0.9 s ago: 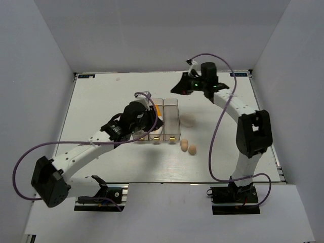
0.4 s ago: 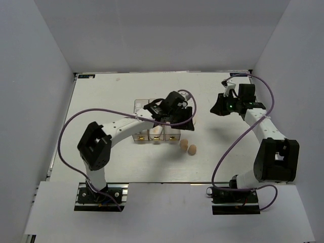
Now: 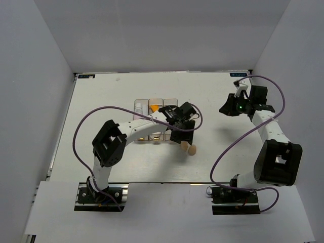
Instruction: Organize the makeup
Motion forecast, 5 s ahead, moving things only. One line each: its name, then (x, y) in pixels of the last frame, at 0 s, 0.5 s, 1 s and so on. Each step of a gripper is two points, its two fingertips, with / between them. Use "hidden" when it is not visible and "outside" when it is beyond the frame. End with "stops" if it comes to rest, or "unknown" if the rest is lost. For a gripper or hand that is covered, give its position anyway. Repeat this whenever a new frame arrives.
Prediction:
beige gourd-shaped makeup sponge: (184, 145) (184, 145) (184, 145) (186, 145) (185, 145) hidden hidden hidden hidden (170, 108) (170, 108)
robot's left gripper: (181, 143)/(191, 144) (180, 142)/(189, 143) (181, 142)/(188, 142) (184, 143)/(190, 144) (183, 144)/(186, 145) (186, 143)/(188, 143) (186, 132)/(188, 132) (170, 114)/(173, 114) (165, 114)/(175, 113) (152, 114)/(165, 112) (138, 123)/(151, 119)
robot's right gripper: (219, 110)/(221, 110) (219, 111)/(221, 111) (220, 112)/(222, 112) (221, 112)/(222, 112) (221, 112)/(222, 112) (220, 112)/(222, 112) (217, 115)/(219, 115) (208, 133)/(211, 129) (200, 151)/(201, 142) (195, 153)/(196, 141) (191, 149)/(191, 147)

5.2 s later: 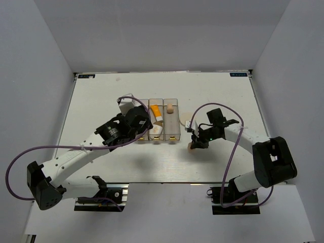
tan egg-shaped makeup sponge: (191, 147) (176, 115) (172, 127) (172, 127) (170, 126) (170, 125) (170, 125) (170, 125) (170, 125) (169, 123) (169, 122)
round cream powder puff: (188, 120) (188, 120) (188, 120) (188, 120) (188, 120) (189, 118) (188, 110) (180, 105) (175, 111) (175, 112) (175, 114)
robot's left gripper: (136, 125)/(149, 120) (134, 128)/(147, 124) (132, 128)/(144, 123) (132, 129)/(144, 124) (133, 130)/(145, 125) (132, 130)/(145, 125) (132, 130)/(144, 125) (132, 130)/(144, 125) (132, 130)/(144, 125) (132, 130)/(144, 125) (131, 129)/(147, 123)
robot's right gripper: (191, 146)/(191, 146) (175, 116)/(175, 114) (170, 121)/(173, 113) (193, 106)/(194, 106) (191, 118)/(195, 117) (193, 118)/(193, 118) (195, 103)/(195, 103) (183, 102)/(183, 102) (180, 107)/(180, 107) (176, 110)/(180, 105) (181, 107)/(191, 99)

